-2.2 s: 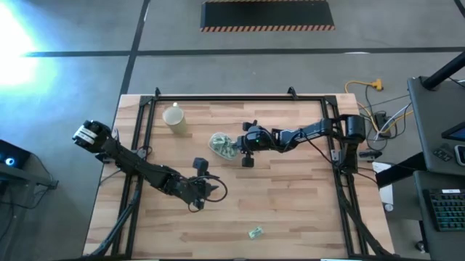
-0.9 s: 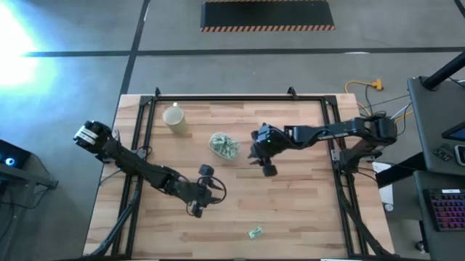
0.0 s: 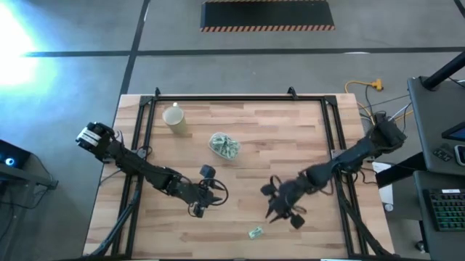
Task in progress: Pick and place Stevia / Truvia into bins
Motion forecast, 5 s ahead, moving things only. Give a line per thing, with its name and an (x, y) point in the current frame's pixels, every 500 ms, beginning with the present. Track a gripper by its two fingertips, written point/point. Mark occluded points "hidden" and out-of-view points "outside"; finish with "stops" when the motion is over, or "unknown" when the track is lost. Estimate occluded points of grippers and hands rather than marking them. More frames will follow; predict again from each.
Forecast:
green sweetener packet: (256, 233) (256, 233) (256, 233) (255, 232) (255, 231) (256, 231) (254, 214) (249, 189) (242, 160) (232, 145) (229, 143)
robot's left gripper: (224, 190)/(222, 197) (223, 189)/(221, 196) (223, 189)/(221, 196) (223, 189)/(221, 196) (222, 189)/(220, 196) (222, 189)/(220, 196) (221, 180)/(220, 187) (220, 176)/(219, 183) (216, 173)/(215, 179) stops
robot's right gripper: (269, 221)/(266, 217) (265, 235)/(262, 232) (261, 235)/(258, 231) (261, 234)/(255, 226) (259, 232)/(256, 227) (258, 230)/(258, 229) (257, 213)/(257, 212) (253, 189)/(253, 189) (249, 160)/(249, 160) (237, 143)/(237, 142) (232, 143)/(232, 143)

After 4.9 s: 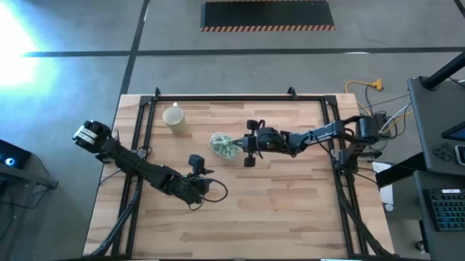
robot's left gripper: (213, 171)/(213, 178) (213, 171)/(213, 178) (212, 172)/(212, 179) (212, 172)/(212, 179) (212, 172)/(212, 179) (217, 174)/(217, 181) (226, 160)/(226, 168) (210, 139)/(212, 147) (187, 141)/(188, 150) (176, 139)/(177, 148) (175, 134)/(177, 142)
robot's right gripper: (233, 143)/(233, 143) (228, 143)/(228, 143) (225, 145)/(225, 145) (226, 146)/(227, 144) (226, 147)/(226, 140) (240, 158)/(239, 151) (256, 162)/(255, 155) (271, 157)/(270, 150) (288, 152)/(288, 145) (301, 149)/(301, 143) (307, 150)/(307, 144)

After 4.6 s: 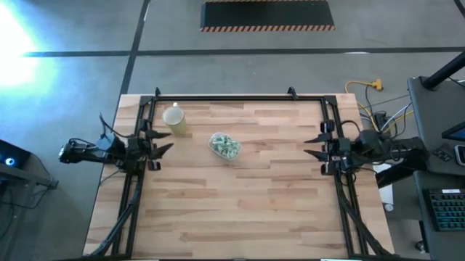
robot's left gripper: (174, 137)/(175, 145) (177, 137)/(179, 144) (181, 145)/(182, 153) (182, 146)/(183, 154) (182, 146)/(183, 154) (183, 148)/(184, 155) (184, 149)/(185, 156) (184, 144)/(185, 152) (184, 146)/(186, 153) stops
robot's right gripper: (303, 149)/(303, 143) (306, 150)/(306, 144) (305, 157)/(304, 152) (299, 155)/(299, 150) (297, 154)/(296, 150) (294, 156)/(293, 152) stops

